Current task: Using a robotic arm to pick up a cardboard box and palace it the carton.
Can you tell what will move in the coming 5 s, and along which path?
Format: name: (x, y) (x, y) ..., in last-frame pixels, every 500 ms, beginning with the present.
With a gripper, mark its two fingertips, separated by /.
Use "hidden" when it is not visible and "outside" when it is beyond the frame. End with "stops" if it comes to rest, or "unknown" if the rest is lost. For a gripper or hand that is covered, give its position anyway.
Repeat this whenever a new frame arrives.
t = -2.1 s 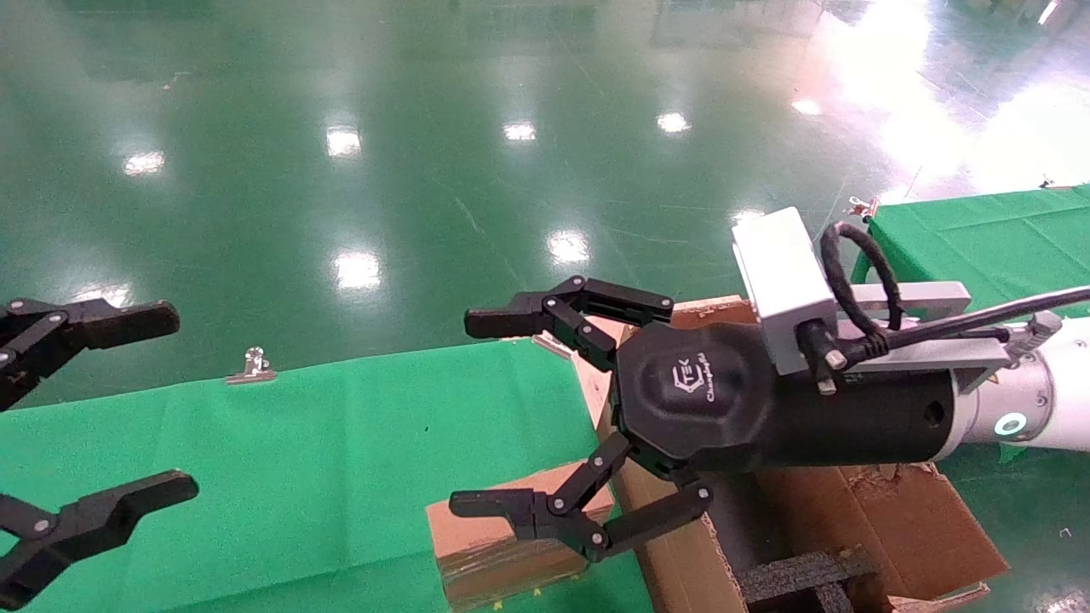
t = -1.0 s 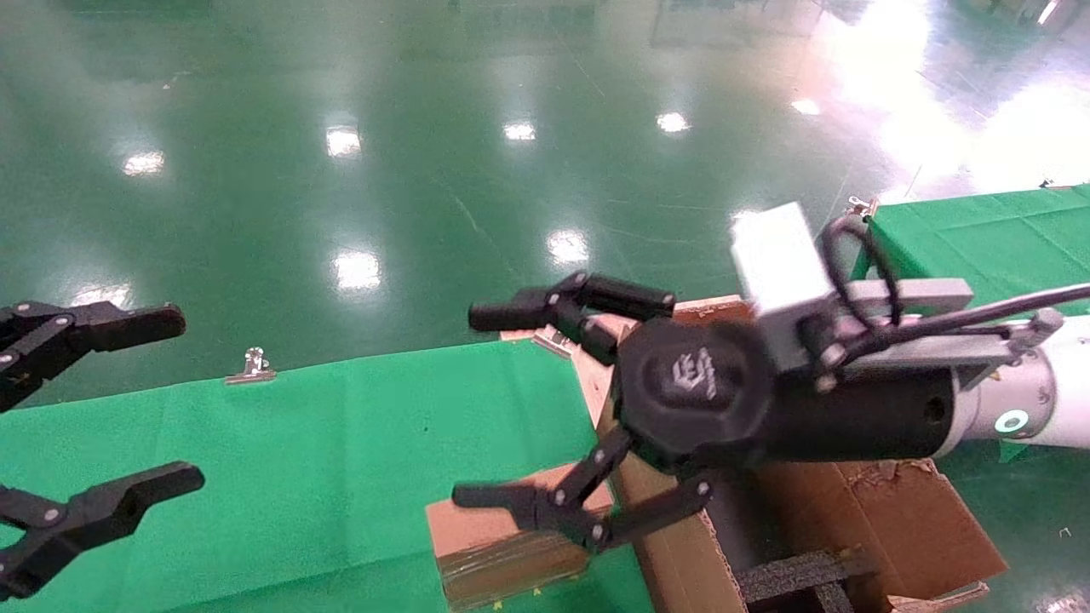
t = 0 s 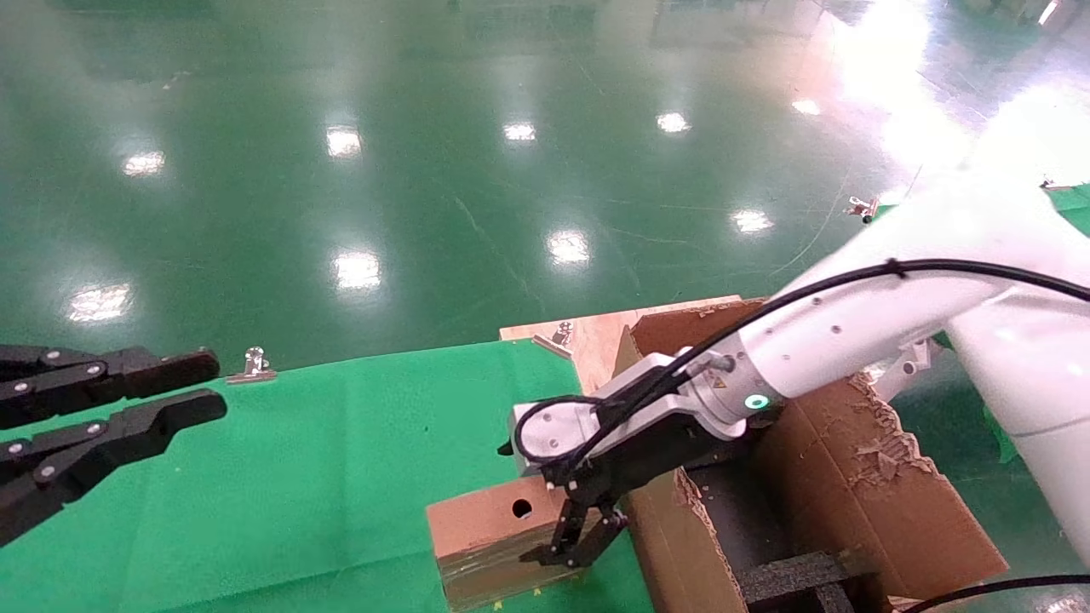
small brown cardboard box: (519, 535) (519, 535) (519, 535) (519, 530) (519, 504) (506, 348) (621, 297) (776, 307) (863, 333) (857, 346) (875, 380)
robot's left gripper: (85, 433)/(78, 380) (87, 410)/(85, 398) (87, 414)/(84, 395) (82, 442)/(72, 372) (63, 482)/(47, 350) (49, 501)/(32, 342) stops
robot's right gripper: (524, 552)/(505, 466) (549, 546)/(519, 468) (547, 544)/(517, 472) (539, 535)/(519, 485) (528, 512)/(520, 491) (512, 383)/(506, 367) (568, 301)/(563, 285) (775, 295)/(772, 281) (883, 326)/(881, 312) (871, 343)/(874, 331) (884, 355)/(891, 350)

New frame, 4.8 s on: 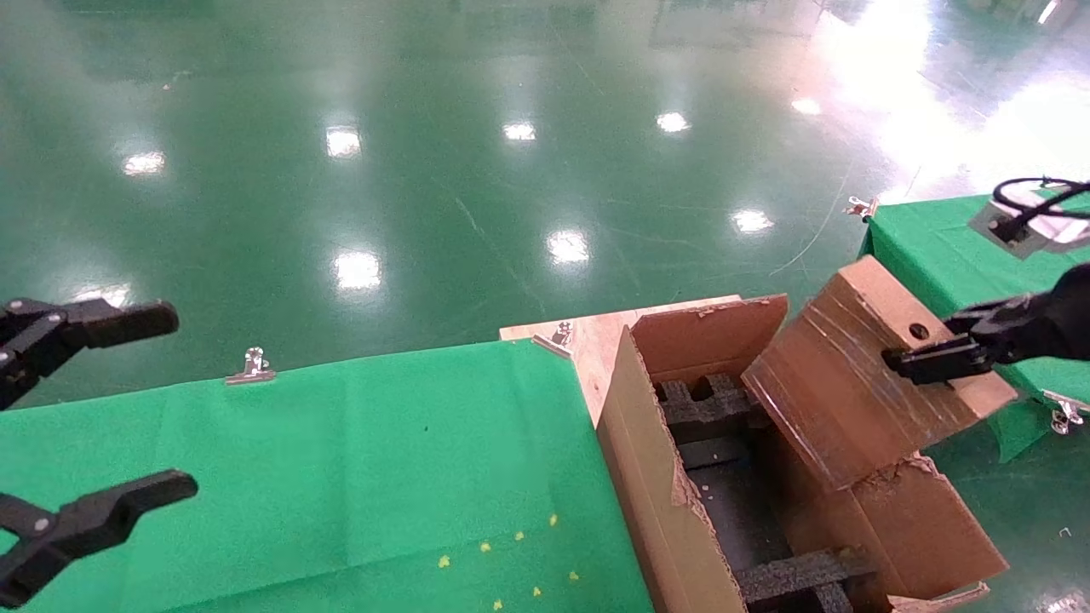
small brown cardboard box: (874, 373) (878, 391) (875, 405) (861, 413) (847, 423) (835, 441) (820, 458) (809, 471) (806, 475) (804, 478) (795, 494)
robot's right gripper: (879, 353)/(885, 346) (885, 358)/(892, 353) (884, 392)/(892, 388) (869, 409)/(877, 406) (854, 400)/(863, 397) (839, 418)/(848, 415) (819, 440)/(827, 438) (804, 461)/(811, 458) (798, 466)/(806, 463) (797, 465)/(812, 459) (793, 439)/(826, 425)

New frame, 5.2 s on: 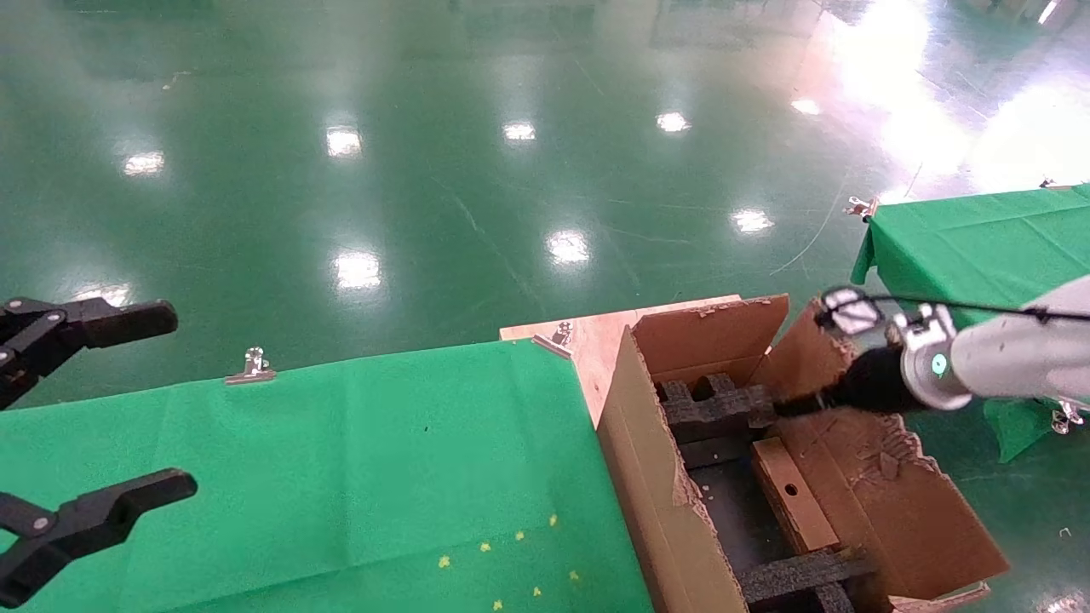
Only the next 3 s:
robot's right gripper: (783, 406)/(823, 389) (699, 324)/(743, 299) (628, 302)/(669, 276) (580, 323)/(616, 287) (506, 366)/(536, 307) (458, 415)/(479, 325) (448, 469)/(458, 341)

